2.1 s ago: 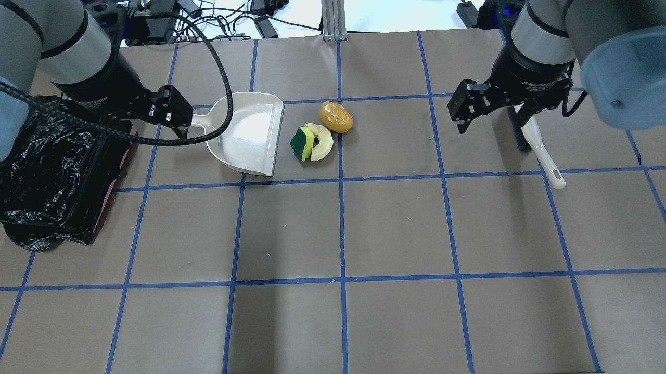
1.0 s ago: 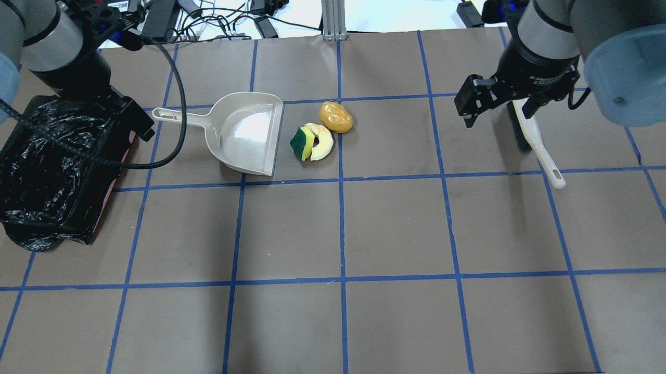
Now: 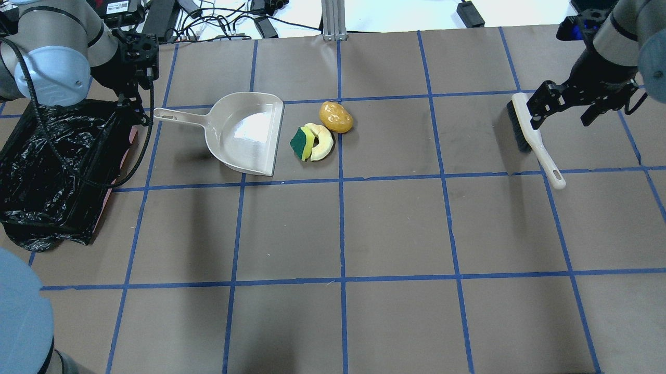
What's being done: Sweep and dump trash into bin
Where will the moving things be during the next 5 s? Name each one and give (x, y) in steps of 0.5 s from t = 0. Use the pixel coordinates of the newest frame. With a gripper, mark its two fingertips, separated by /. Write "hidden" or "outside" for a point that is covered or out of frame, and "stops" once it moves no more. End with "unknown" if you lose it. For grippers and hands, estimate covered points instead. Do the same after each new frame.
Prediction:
white hand brush with black bristles: (533, 136) (533, 136) (533, 136) (533, 136) (533, 136) (533, 136) (533, 136) (533, 137) (532, 136) (519, 128) (472, 122)
robot's left gripper: (150, 91)/(150, 124) (168, 96)/(160, 127) (179, 97)/(172, 127) (180, 101)/(175, 129) (178, 103)/(174, 131) (176, 107)/(172, 135) (176, 114)/(174, 133) (177, 118)/(175, 129) stops
robot's right gripper: (534, 126)/(581, 123) (534, 142)/(575, 134) (538, 154)/(577, 149) (539, 162)/(575, 158) (537, 166)/(569, 164) (536, 169)/(565, 168) (536, 172)/(562, 171) (539, 174)/(557, 173) (543, 176)/(554, 176) (530, 166)/(541, 166) (478, 158)/(489, 158)

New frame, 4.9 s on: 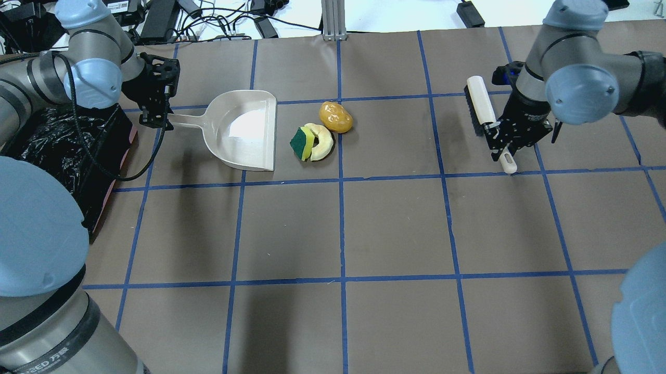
white hand brush with black bristles: (487, 121) (436, 125) (397, 128) (370, 131) (352, 134) (332, 135) (311, 137) (291, 140) (270, 142) (257, 140) (260, 130)
yellow and green sponge: (302, 143) (302, 143) (302, 143) (302, 143) (299, 143) (293, 141) (287, 139) (269, 134) (251, 129) (240, 127) hidden
orange-brown potato: (336, 116) (336, 116) (336, 116) (336, 116) (335, 116) hidden hidden hidden hidden (293, 101) hidden
robot's right gripper: (495, 159)/(506, 158) (440, 163)/(450, 163) (386, 166)/(396, 168) (361, 170)/(371, 172) (345, 175)/(355, 177) (329, 181)/(339, 184) (299, 176)/(309, 180) (277, 177)/(287, 181) (255, 180)/(265, 185) (231, 182)/(241, 187) (216, 179)/(226, 184)

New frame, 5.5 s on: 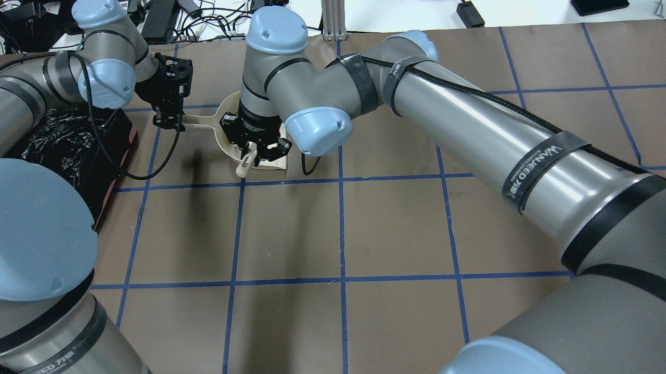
beige dustpan: (245, 128) (245, 128) (244, 128) (243, 128) (243, 128) (242, 128) (242, 128) (242, 128) (241, 126) (241, 121) (227, 113)
white hand brush with black bristles: (262, 121) (296, 115) (328, 110) (318, 118) (306, 126) (286, 137) (267, 144) (266, 142) (285, 128) (354, 101) (444, 91)
yellow and green sponge: hidden hidden (239, 124) (239, 124) (237, 124) (237, 124) (231, 128) (228, 132) (228, 130) (226, 126) (213, 119)
pale curved pastry: hidden hidden (252, 133) (250, 133) (249, 133) (249, 133) (243, 135) (242, 136) (243, 134) (243, 130) (231, 122)
orange-brown potato: hidden hidden (289, 107) (288, 107) (287, 108) (279, 109) hidden hidden (260, 105) (258, 100) (246, 91)
robot's left gripper: (184, 121)/(183, 131) (184, 121)/(182, 131) (182, 121)/(180, 131) (179, 121)/(178, 131) (179, 121)/(178, 131) (179, 121)/(178, 131) (179, 120)/(178, 130) (179, 120)/(178, 130) (179, 118)/(178, 128) (177, 115)/(176, 125) (163, 108)/(162, 119)
robot's right gripper: (247, 158)/(258, 163) (303, 145)/(314, 147) (323, 147)/(333, 148) (320, 151)/(330, 153) (304, 163)/(314, 164) (281, 177)/(291, 179) (257, 188)/(267, 190) (256, 183)/(266, 185) (275, 171)/(285, 173) (335, 142)/(346, 145) (447, 129)/(459, 130)

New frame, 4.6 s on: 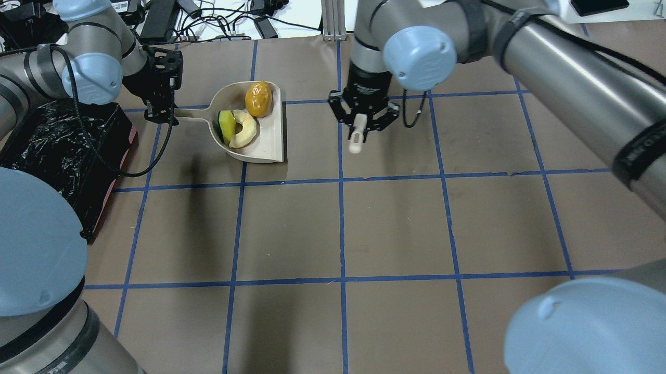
beige dustpan: (240, 121) (222, 112) (181, 109) (114, 120) (48, 131) (2, 150) (3, 168) (6, 176) stops
white hand brush with black bristles: (364, 97) (453, 92) (497, 101) (513, 110) (527, 119) (527, 120) (528, 121) (529, 124) (528, 127) stops
yellow and green sponge: (226, 126) (208, 118) (166, 117) (99, 129) (41, 139) hidden hidden hidden hidden hidden (2, 170)
pale curved pastry: (243, 129) (227, 121) (186, 120) (122, 133) (56, 146) (7, 159) hidden hidden hidden hidden (18, 182)
orange-brown potato: (258, 99) (242, 89) (202, 86) (136, 94) (70, 103) (16, 121) (1, 142) (3, 151) (14, 154) (31, 158) (49, 161)
robot's left gripper: (177, 114)/(176, 125) (158, 107)/(157, 118) (114, 105)/(113, 116) (45, 116)/(45, 128) outside outside outside outside outside outside outside
robot's right gripper: (352, 138)/(363, 141) (459, 129)/(471, 130) (513, 142)/(525, 142) (533, 149)/(544, 150) (531, 155)/(542, 155) (533, 155)/(544, 155) (535, 156)/(545, 156) (536, 160)/(547, 160) (535, 161)/(546, 162) (535, 163)/(547, 164) (532, 163)/(556, 164)

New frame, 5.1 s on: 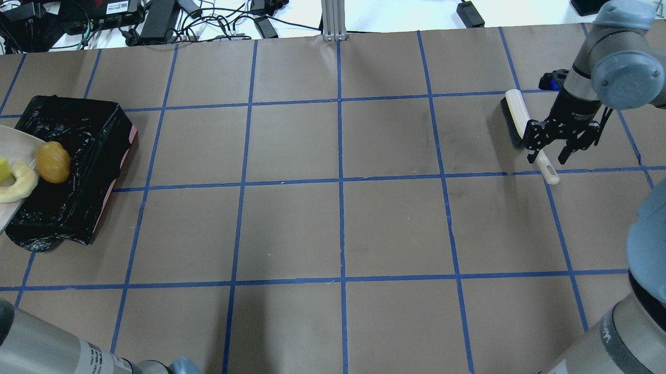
beige dustpan: (8, 172) (10, 171) (15, 163) (42, 142) (104, 125) (180, 109) (221, 114) (230, 126) (232, 132) stops
yellow and green sponge: (2, 170) (33, 192) (53, 207) (53, 207) (53, 207) (53, 207) hidden hidden hidden (53, 207) (53, 207)
pale curved pastry: (18, 182) (50, 183) (71, 184) hidden hidden (71, 184) stops
orange-brown potato: (53, 162) (69, 161) (80, 161) hidden hidden (80, 161) stops
robot's left gripper: outside outside outside outside (34, 89)/(28, 103) (118, 93)/(115, 104) (159, 106)/(157, 116) (167, 117)/(165, 128) (168, 118)/(165, 130) (149, 79)/(144, 111) (130, 61)/(136, 97)
robot's right gripper: (531, 161)/(559, 161) (541, 129)/(583, 129) (555, 104)/(605, 103) (523, 103)/(575, 98) (489, 115)/(539, 107) (480, 121)/(529, 111) (479, 122)/(528, 112) (472, 125)/(521, 115) (468, 130)/(517, 119) stops

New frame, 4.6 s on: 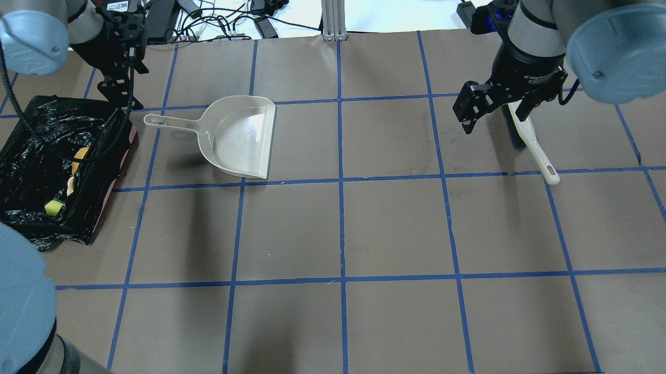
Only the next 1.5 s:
robot's left gripper: (145, 75)/(141, 108) (132, 59)/(141, 95) (152, 78)/(188, 101) (133, 98)/(183, 108)

